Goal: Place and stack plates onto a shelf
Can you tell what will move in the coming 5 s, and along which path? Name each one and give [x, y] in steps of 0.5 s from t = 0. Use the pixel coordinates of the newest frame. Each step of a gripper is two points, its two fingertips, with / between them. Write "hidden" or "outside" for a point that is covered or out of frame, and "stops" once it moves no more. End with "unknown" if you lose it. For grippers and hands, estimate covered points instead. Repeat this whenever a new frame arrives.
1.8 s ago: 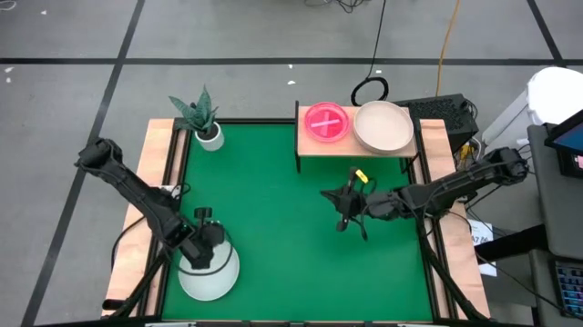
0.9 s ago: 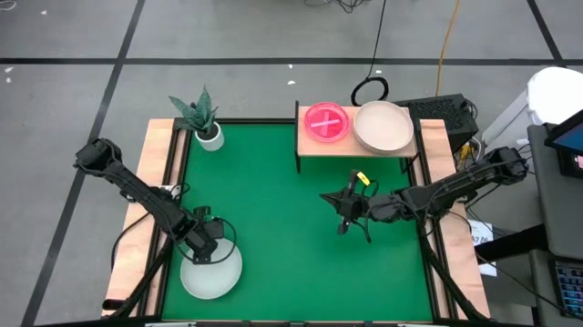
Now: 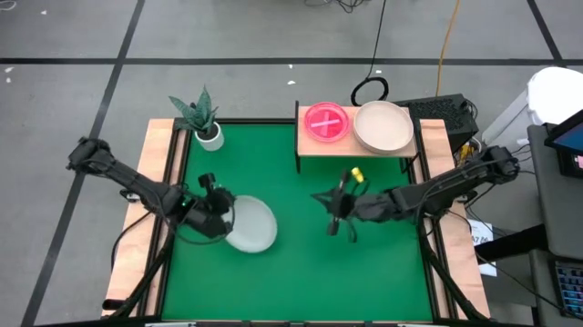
pale blue plate: [247, 223] [258, 188] [259, 193] [258, 194] [258, 195] [261, 197] [263, 196] [264, 195] [264, 195] [263, 195] [283, 169]
robot's left gripper: [236, 199]/[236, 199] [238, 167]/[238, 167] [239, 170]/[239, 171] [238, 172]/[238, 172] [238, 172]/[239, 173] [242, 175]/[242, 175] [247, 173]/[249, 177] [242, 168]/[252, 184] [234, 169]/[242, 187] [232, 176]/[238, 195] [235, 183]/[239, 204]
robot's right gripper: [311, 194]/[311, 194] [293, 216]/[292, 213] [284, 219]/[281, 215] [281, 216]/[279, 214] [281, 215]/[278, 214] [280, 210]/[279, 209] [281, 209]/[280, 209] [282, 208]/[282, 208] [285, 208]/[285, 208] [280, 212]/[280, 212] [292, 191]/[292, 191]

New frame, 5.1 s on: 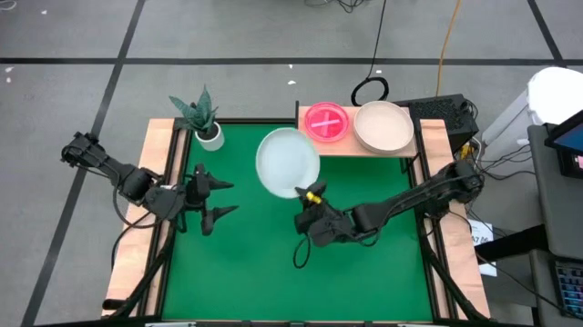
pale blue plate: [288, 163] [312, 141] [343, 119] [359, 120] [375, 121] [381, 124] stops
robot's left gripper: [235, 186]/[239, 207] [236, 206]/[235, 218] [236, 208]/[235, 217] [236, 208]/[235, 217] [236, 208]/[236, 216] [240, 211]/[239, 219] [243, 209]/[242, 218] [242, 209]/[242, 218] [244, 206]/[244, 214] [253, 200]/[253, 209] [257, 199]/[257, 207]
robot's right gripper: [295, 188]/[295, 188] [316, 169]/[316, 169] [346, 145]/[346, 145] [372, 139]/[372, 138] [377, 139]/[377, 138] [381, 145]/[381, 145] [382, 144]/[382, 142] [380, 147]/[382, 140] [366, 163]/[368, 155] [346, 185]/[346, 185] [347, 206]/[347, 206]

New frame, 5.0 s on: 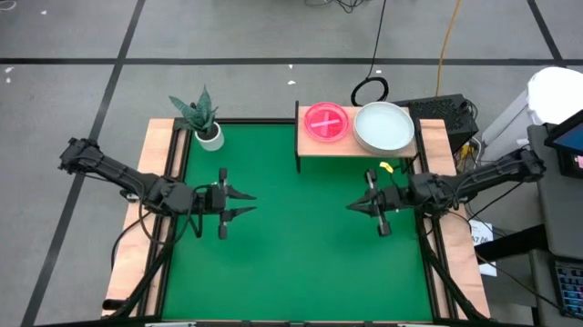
robot's left gripper: [257, 199]/[257, 207] [260, 204]/[260, 213] [246, 197]/[246, 205] [236, 190]/[236, 197] [231, 193]/[231, 194] [227, 192]/[227, 192] stops
robot's right gripper: [347, 206]/[347, 206] [348, 211]/[348, 211] [350, 201]/[350, 201] [350, 198]/[350, 198] [350, 198]/[350, 198] [350, 199]/[350, 199] [350, 199]/[350, 199] [350, 199]/[350, 199] [353, 197]/[353, 197] [355, 199]/[355, 199] [361, 195]/[361, 195]

